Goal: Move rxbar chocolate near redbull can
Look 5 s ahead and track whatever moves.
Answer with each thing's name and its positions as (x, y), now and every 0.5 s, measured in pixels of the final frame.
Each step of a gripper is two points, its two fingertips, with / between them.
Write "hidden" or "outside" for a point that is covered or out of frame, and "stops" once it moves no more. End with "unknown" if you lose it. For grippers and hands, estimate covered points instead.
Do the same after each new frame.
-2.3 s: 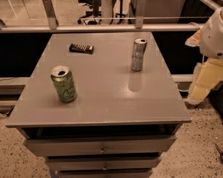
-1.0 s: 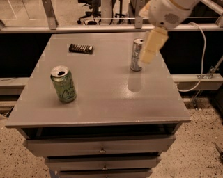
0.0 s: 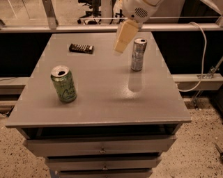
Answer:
black RXBAR chocolate bar: (82, 49) (82, 49) (82, 49) (82, 49) (82, 49) (82, 49) (81, 48) (81, 47) (82, 48) (87, 52) (100, 57)
robot gripper: (117, 54)/(115, 8) (98, 52)/(102, 13) (80, 50)/(88, 19) (76, 56)/(85, 25) (74, 64)/(83, 35) (75, 63)/(85, 35) (78, 56)/(85, 40) (82, 48)/(84, 44) (82, 47)/(85, 44) (87, 49)/(89, 46) (97, 51)/(99, 48)

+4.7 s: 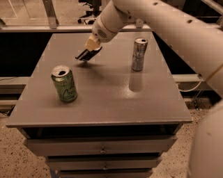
black RXBAR chocolate bar: (89, 54) (100, 61) (103, 72) (103, 72) (103, 72) (103, 72) (103, 72) (103, 72) (103, 72) (102, 72) (105, 72)
robot gripper: (88, 50)/(91, 47) (101, 53)/(103, 50) (113, 59)/(115, 56) (110, 65)/(114, 57) (105, 70)/(111, 58) (91, 79)/(109, 55) (83, 84)/(104, 57) (84, 84)/(102, 60) (93, 76)/(103, 64) (97, 74)/(102, 68) (100, 72)/(103, 68)

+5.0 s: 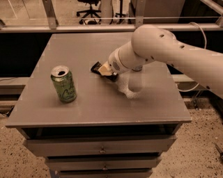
robot gripper: (100, 72)/(103, 68) (105, 68)/(107, 64) (106, 68)/(109, 63) (105, 71)/(110, 64) (100, 76)/(111, 63) (94, 83)/(114, 58) (93, 85)/(114, 60) (93, 86)/(113, 63) (96, 83)/(111, 66) (99, 80)/(110, 68) (104, 76)/(108, 70)

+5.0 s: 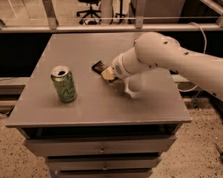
black RXBAR chocolate bar: (105, 72) (107, 68) (110, 62) (121, 62) (138, 68) (145, 73) (145, 76) (142, 79) (139, 81) (137, 82) (137, 82)
robot gripper: (104, 76)/(108, 70) (105, 73)/(109, 67) (109, 67)/(113, 61) (120, 68)/(124, 61) (136, 73)/(140, 66) (143, 78)/(147, 71) (143, 82)/(147, 75) (140, 83)/(145, 76) (133, 86)/(146, 73) (129, 87)/(149, 69) (128, 86)/(152, 66)

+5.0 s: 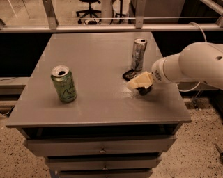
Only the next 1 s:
robot gripper: (128, 86)/(152, 66) (140, 78)/(163, 61) (163, 66)/(178, 56)

